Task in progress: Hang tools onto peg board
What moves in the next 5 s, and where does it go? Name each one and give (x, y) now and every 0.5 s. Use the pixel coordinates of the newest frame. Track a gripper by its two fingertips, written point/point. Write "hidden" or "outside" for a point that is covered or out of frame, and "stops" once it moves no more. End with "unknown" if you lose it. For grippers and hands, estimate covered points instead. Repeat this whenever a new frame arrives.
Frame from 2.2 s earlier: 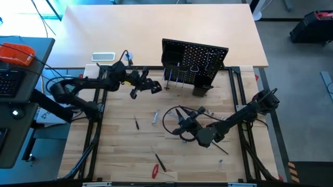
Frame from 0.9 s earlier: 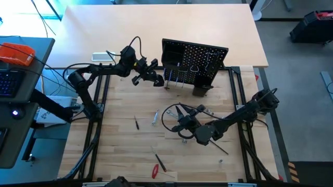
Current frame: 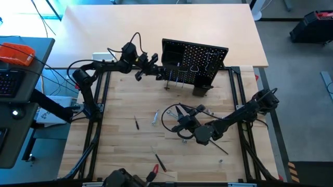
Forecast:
robot's left gripper: (160, 74)/(160, 75) (162, 73)/(161, 74) (164, 70)/(162, 73) (165, 69)/(163, 75) (165, 71)/(162, 76) (163, 72)/(161, 77) (159, 74)/(157, 79) (156, 79)/(154, 84) (155, 83)/(153, 87) (155, 91)/(152, 97) (150, 108)/(147, 115)
robot's right gripper: (176, 106)/(179, 103) (176, 106)/(179, 103) (176, 106)/(179, 103) (176, 106)/(179, 104) (177, 108)/(180, 105) (182, 111)/(185, 108) (183, 114)/(186, 112) (183, 117)/(186, 115) (185, 122)/(188, 119) (186, 125)/(188, 122) (191, 130)/(193, 128)

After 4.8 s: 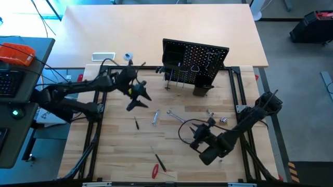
robot's left gripper: (151, 102)/(148, 108) (151, 120)/(146, 126) (150, 132)/(145, 139) (155, 137)/(150, 144) (157, 137)/(152, 144) (157, 137)/(152, 144) (157, 138)/(152, 145) (157, 138)/(152, 145) (156, 140)/(151, 147) (158, 143)/(153, 150) (162, 139)/(157, 147)
robot's right gripper: (190, 127)/(192, 124) (194, 136)/(196, 133) (207, 142)/(209, 139) (211, 141)/(213, 139) (211, 143)/(213, 141) (211, 143)/(213, 141) (211, 143)/(213, 141) (210, 143)/(212, 140) (210, 143)/(212, 140) (209, 142)/(210, 140) (207, 140)/(207, 140)

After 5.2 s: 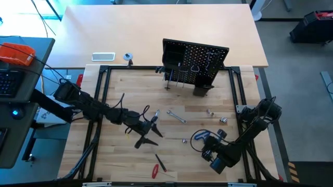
small silver socket: (185, 141) (185, 141) (185, 141) (185, 141) (185, 141) (185, 141) (185, 141) (185, 141) (182, 138) (178, 133) (174, 121)
robot's left gripper: (163, 137)/(159, 145) (168, 138)/(164, 146) (174, 141)/(171, 148) (176, 134)/(174, 141) (177, 133)/(174, 140) (182, 140)/(179, 146) (183, 136)/(181, 143) (185, 138)/(183, 144) (184, 139)/(183, 142) (179, 139)/(178, 141) (177, 119)/(176, 122)
robot's right gripper: (205, 140)/(205, 140) (201, 143)/(202, 141) (202, 140)/(204, 138) (201, 139)/(201, 139) (197, 138)/(197, 138) (199, 144)/(202, 141) (198, 146)/(202, 142) (196, 146)/(200, 141) stops

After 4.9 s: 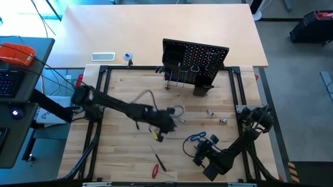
small silver socket: (175, 129) (166, 91) (161, 75) (157, 63) (163, 50) (169, 47) (171, 48) hidden (175, 64) stops
robot's left gripper: (177, 126)/(176, 129) (168, 83)/(169, 86) (163, 72)/(163, 76) (160, 62)/(161, 65) (165, 44)/(166, 48) (175, 46)/(175, 49) (173, 46)/(174, 50) (174, 47)/(175, 54) (162, 43)/(163, 53) (145, 67)/(145, 77) (146, 95)/(144, 102)
robot's right gripper: (194, 145)/(198, 141) (193, 144)/(197, 139) (193, 144)/(196, 139) (193, 144)/(196, 139) (192, 143)/(196, 139) (191, 143)/(195, 139) (191, 143)/(194, 139) (190, 143)/(194, 139) (192, 143)/(195, 139) (190, 141)/(193, 136) (186, 140)/(190, 135)

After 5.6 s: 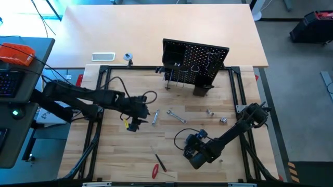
robot's left gripper: (150, 115)/(148, 122) (149, 119)/(147, 125) (151, 120)/(149, 127) (151, 124)/(150, 130) (152, 124)/(151, 130) (152, 123)/(151, 129) (152, 123)/(151, 129) (153, 124)/(151, 130) (162, 119)/(161, 124) (171, 113)/(170, 118) (171, 111)/(169, 116)
robot's right gripper: (185, 142)/(188, 137) (184, 140)/(185, 138) (179, 135)/(180, 133) (172, 86)/(174, 84) (171, 52)/(172, 50) (170, 54)/(174, 49) (176, 56)/(181, 49) (195, 100)/(198, 92) (193, 133)/(196, 126) (184, 127)/(187, 122) (179, 121)/(182, 116)

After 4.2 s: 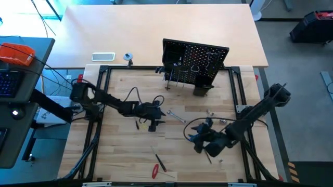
robot's left gripper: (166, 116)/(165, 122) (171, 113)/(169, 118) (171, 111)/(169, 116) (173, 115)/(171, 120) (174, 115)/(172, 120) (172, 117)/(171, 119) (171, 118)/(171, 118) (171, 117)/(171, 117) (170, 116)/(168, 119) (169, 113)/(167, 118) (168, 108)/(166, 113)
robot's right gripper: (188, 134)/(191, 128) (180, 125)/(183, 120) (178, 121)/(181, 117) (179, 122)/(179, 121) (176, 123)/(177, 122) (174, 122)/(174, 121) (177, 123)/(178, 121) (179, 123)/(182, 119) (178, 120)/(179, 120) stops

